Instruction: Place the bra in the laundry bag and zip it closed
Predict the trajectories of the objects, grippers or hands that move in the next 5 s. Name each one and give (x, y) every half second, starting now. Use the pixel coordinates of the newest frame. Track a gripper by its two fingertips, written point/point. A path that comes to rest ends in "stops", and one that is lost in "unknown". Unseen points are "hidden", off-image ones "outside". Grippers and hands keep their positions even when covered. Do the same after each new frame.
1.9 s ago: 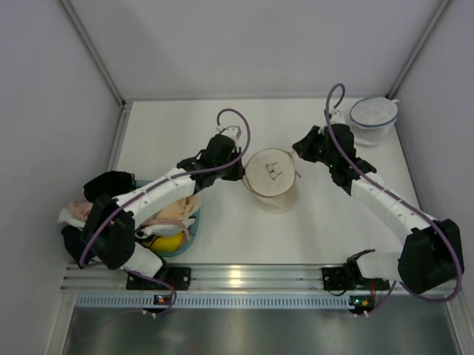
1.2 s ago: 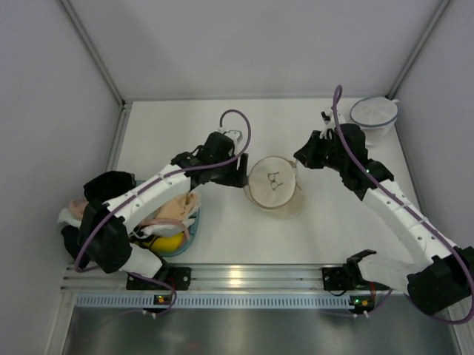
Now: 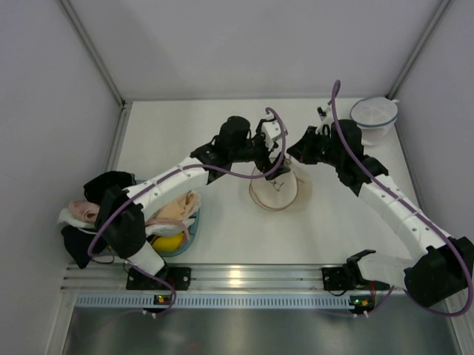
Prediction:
beige round mesh laundry bag: (280, 187) (283, 184) (292, 184) (293, 179) (282, 178) (277, 184) stops
robot's left gripper: (279, 147)/(290, 169) (289, 144)/(300, 164) (293, 149)/(301, 164) (296, 156)/(296, 156) (284, 160)/(284, 160) (280, 168)/(280, 168) (282, 174)/(282, 174) stops
robot's right gripper: (288, 150)/(288, 150) (288, 147)/(288, 147) (288, 146)/(288, 146) (288, 145)/(289, 145) (295, 144)/(316, 148) (291, 159)/(308, 167) (290, 163)/(298, 171) (294, 168)/(294, 168) (295, 167)/(297, 169) (291, 166)/(298, 173) (290, 170)/(294, 174)

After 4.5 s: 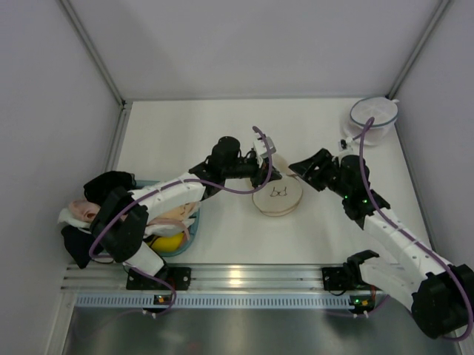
beige round mesh laundry bag: (276, 186) (276, 186) (276, 186) (275, 187) (285, 194) (287, 195) (287, 192) (286, 195) (286, 200) (287, 200) (292, 200)
robot's left gripper: (282, 176)/(282, 177) (282, 177)/(282, 177) (282, 176)/(282, 176) (273, 168)/(273, 168) (260, 169)/(274, 188) (281, 140)/(291, 166) (288, 175)/(289, 175) (272, 175)/(272, 175) (257, 178)/(268, 193) (284, 148)/(293, 169) (295, 179)/(295, 180)
robot's right gripper: (291, 166)/(298, 173) (290, 170)/(294, 174) (292, 172)/(292, 172) (303, 172)/(303, 172) (307, 171)/(307, 171) (301, 166)/(301, 166) (303, 166)/(303, 166) (310, 168)/(310, 168) (308, 175)/(308, 175) (304, 171)/(304, 171) (304, 168)/(304, 168)

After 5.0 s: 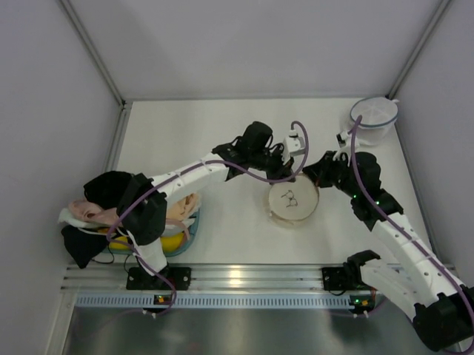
beige round mesh laundry bag: (293, 200) (287, 186) (287, 200) (299, 200) (299, 193) (290, 190) (299, 203) (304, 202) (304, 197) (290, 195) (283, 165)
robot's left gripper: (295, 179)/(295, 180) (278, 173)/(278, 173) (262, 178)/(272, 189) (290, 146)/(299, 171) (298, 177)/(298, 177) (279, 182)/(279, 182) (268, 167)/(281, 182) (299, 162)/(305, 181) (296, 182)/(296, 182) (276, 186)/(276, 186) (274, 164)/(274, 164)
robot's right gripper: (305, 168)/(305, 168) (317, 168)/(317, 168) (312, 175)/(312, 175) (309, 167)/(309, 167) (310, 165)/(310, 165) (320, 166)/(320, 166) (315, 172)/(315, 172) (314, 170)/(314, 170) (318, 168)/(318, 168) (317, 170)/(317, 170) (310, 163)/(334, 167)

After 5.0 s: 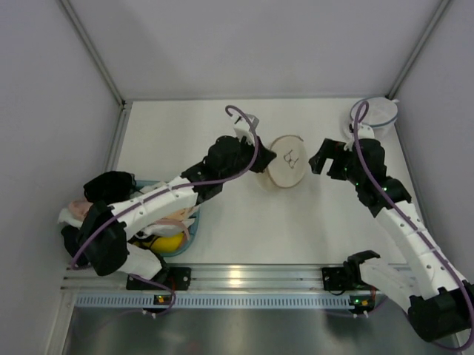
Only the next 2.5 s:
beige round mesh laundry bag: (282, 163) (272, 141) (279, 146) (289, 146) (343, 152) (357, 158)
robot's left gripper: (274, 153)/(274, 153) (261, 131)/(261, 131) (268, 134)/(268, 134) (269, 143)/(276, 139) (221, 141)/(241, 134) (199, 150)/(224, 144)
robot's right gripper: (312, 160)/(336, 164) (303, 163)/(321, 173) (299, 145)/(310, 158) (309, 144)/(309, 144) (365, 139)/(365, 139) (369, 144)/(385, 160)

